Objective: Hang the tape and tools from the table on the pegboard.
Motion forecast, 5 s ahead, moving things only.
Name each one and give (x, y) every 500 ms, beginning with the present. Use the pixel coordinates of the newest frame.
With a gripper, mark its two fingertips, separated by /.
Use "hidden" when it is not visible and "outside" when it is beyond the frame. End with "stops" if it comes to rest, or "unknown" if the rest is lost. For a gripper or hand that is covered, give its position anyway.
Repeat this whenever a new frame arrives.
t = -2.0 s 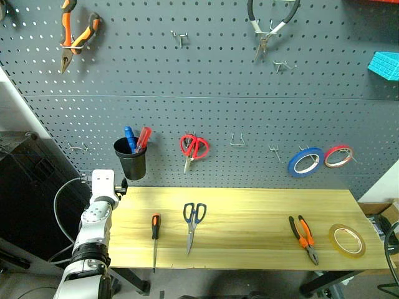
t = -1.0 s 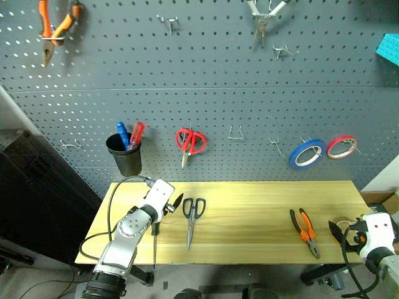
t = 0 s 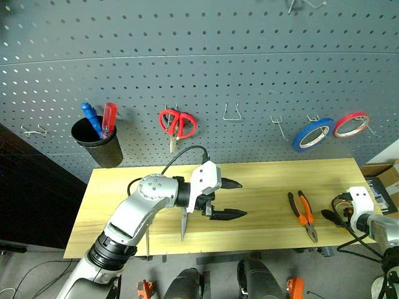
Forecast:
yellow tape roll: (345, 211) (354, 209) (367, 208) (331, 180) (296, 151) (275, 134) (274, 133) (271, 134) stops
orange and black pliers: (304, 216) (306, 217) (309, 218) (307, 218) (306, 218) (305, 218) (304, 218) (302, 217) (302, 217) (300, 217) (267, 161)
left gripper: (243, 186)/(247, 213) (236, 183)/(240, 210) (229, 179)/(234, 207) (221, 168)/(229, 195) (212, 157)/(223, 182) (211, 157)/(222, 183) (214, 169)/(222, 195) (216, 178)/(221, 204) (216, 177)/(221, 204) (211, 172)/(218, 198) (194, 162)/(206, 183)
right gripper: (340, 203)/(321, 212) (347, 205)/(335, 211) (358, 207)/(353, 211) (327, 182)/(316, 189) (296, 156)/(279, 166) (282, 157)/(258, 168) (295, 183)/(274, 190) (305, 206)/(288, 209) (304, 213)/(293, 216) (300, 217)/(294, 219) (268, 162)/(260, 164)

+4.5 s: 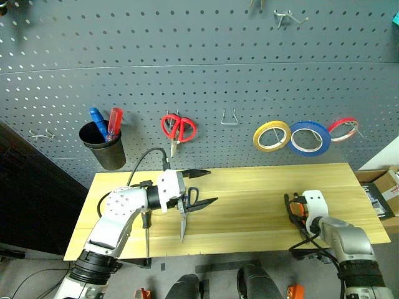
orange and black pliers: (300, 217) (267, 161) (234, 105) (225, 93) (226, 106) (223, 115) (226, 115) stops
blue-handled scissors: (185, 211) (186, 211) (187, 210) (186, 210) (185, 211) (183, 211) (185, 210) (186, 210) (187, 207) (186, 203) (187, 203)
left gripper: (211, 172)/(218, 198) (194, 162)/(206, 183) (176, 152)/(193, 169) (175, 148)/(193, 165) (177, 156)/(194, 172) (179, 171)/(195, 185) (161, 199)/(182, 208) (161, 212)/(184, 218) (170, 213)/(184, 216) (161, 208)/(173, 210) (147, 203)/(167, 206)
right gripper: (300, 217)/(294, 219) (268, 162)/(260, 164) (236, 108)/(226, 109) (227, 95)/(217, 96) (237, 118)/(221, 123) (249, 145)/(224, 154) (236, 174)/(218, 192) (231, 187)/(216, 209) (233, 188)/(218, 211) (234, 188)/(219, 211) (234, 185)/(219, 210)

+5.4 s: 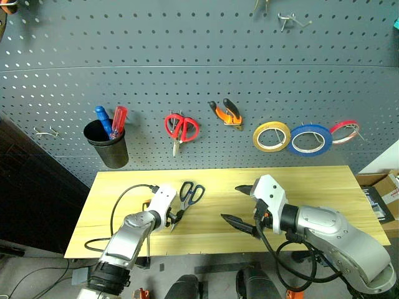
blue-handled scissors: (186, 203) (185, 204) (184, 203) (177, 192) (168, 165) (171, 155) (177, 149) (179, 147) (180, 141) (182, 142) (184, 143)
left gripper: (161, 204)/(184, 211) (173, 206)/(192, 211) (175, 205)/(187, 209) (170, 197)/(177, 200) (157, 174)/(165, 179) (160, 164)/(168, 171) (167, 157)/(175, 164) (170, 155)/(178, 161) (150, 189)/(176, 195) (133, 216)/(157, 221) (136, 221)/(155, 225)
right gripper: (234, 188)/(220, 214) (233, 190)/(218, 217) (233, 189)/(219, 216) (236, 178)/(220, 205) (233, 167)/(217, 197) (231, 163)/(217, 194) (229, 158)/(215, 189) (228, 154)/(213, 184) (236, 163)/(219, 188) (223, 182)/(208, 207) (215, 191)/(204, 220)

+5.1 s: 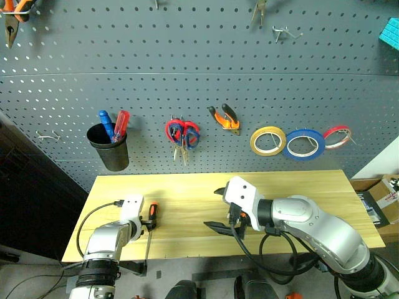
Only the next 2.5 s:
yellow tape roll: (268, 141) (268, 141) (274, 143) (284, 151) (282, 153) (275, 153)
orange and black pliers: (226, 120) (226, 120) (233, 121) (246, 127) (245, 130) (237, 131)
blue-handled scissors: (184, 143) (181, 143) (185, 141) (199, 144) (203, 148) (196, 149)
black and orange screwdriver: (150, 231) (140, 224) (128, 186) (118, 106) (125, 108) (134, 128)
left gripper: (137, 221)/(156, 224) (140, 213)/(146, 214) (129, 176)/(136, 179) (109, 91)/(120, 92) (117, 96)/(127, 96) (121, 100)/(138, 101)
right gripper: (214, 192)/(203, 222) (212, 189)/(201, 221) (209, 169)/(199, 204) (207, 156)/(200, 192) (211, 148)/(199, 183) (212, 145)/(198, 179)

